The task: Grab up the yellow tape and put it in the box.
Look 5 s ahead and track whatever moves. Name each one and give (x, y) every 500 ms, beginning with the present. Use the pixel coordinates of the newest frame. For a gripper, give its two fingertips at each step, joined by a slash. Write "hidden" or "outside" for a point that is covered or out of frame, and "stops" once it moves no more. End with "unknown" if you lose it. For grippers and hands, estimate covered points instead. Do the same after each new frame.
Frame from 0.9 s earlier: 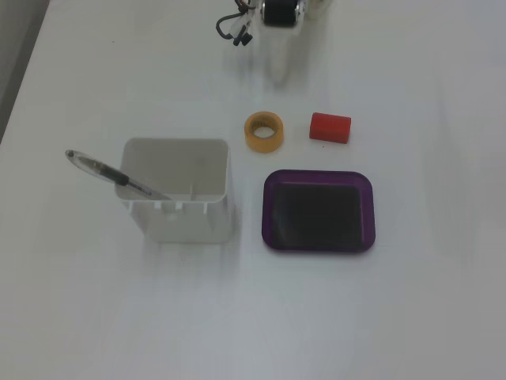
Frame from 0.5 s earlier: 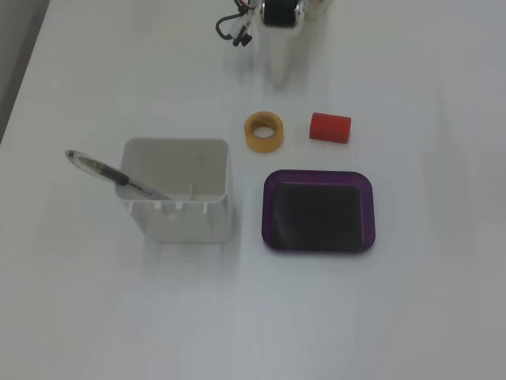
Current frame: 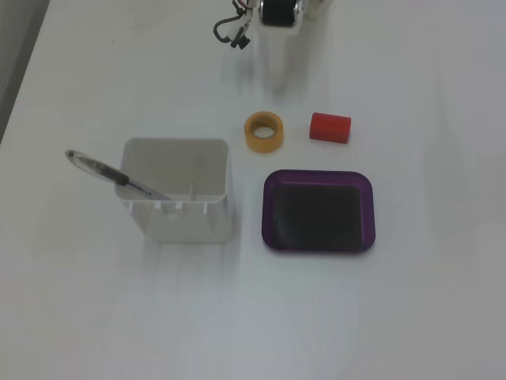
yellow tape roll: (264, 131) (264, 131) (264, 131) (264, 131) (268, 124) (318, 110) (339, 143) (308, 190) (303, 201) (301, 205) (301, 205)
white robot gripper: (277, 82)/(278, 79) (267, 68)/(270, 75) (265, 95)/(268, 90) (263, 122)/(266, 104) (267, 118)/(268, 107) (317, 106)/(316, 100) (338, 140)/(337, 132) (308, 187)/(308, 176) (302, 197)/(303, 180) (295, 121)/(297, 118) (292, 52)/(294, 59)

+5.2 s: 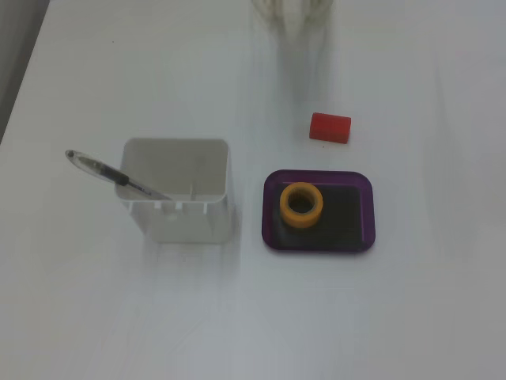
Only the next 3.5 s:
white robot gripper: (292, 41)/(293, 47) (292, 78)/(293, 77) (293, 91)/(293, 86) (294, 87)/(294, 83) stops

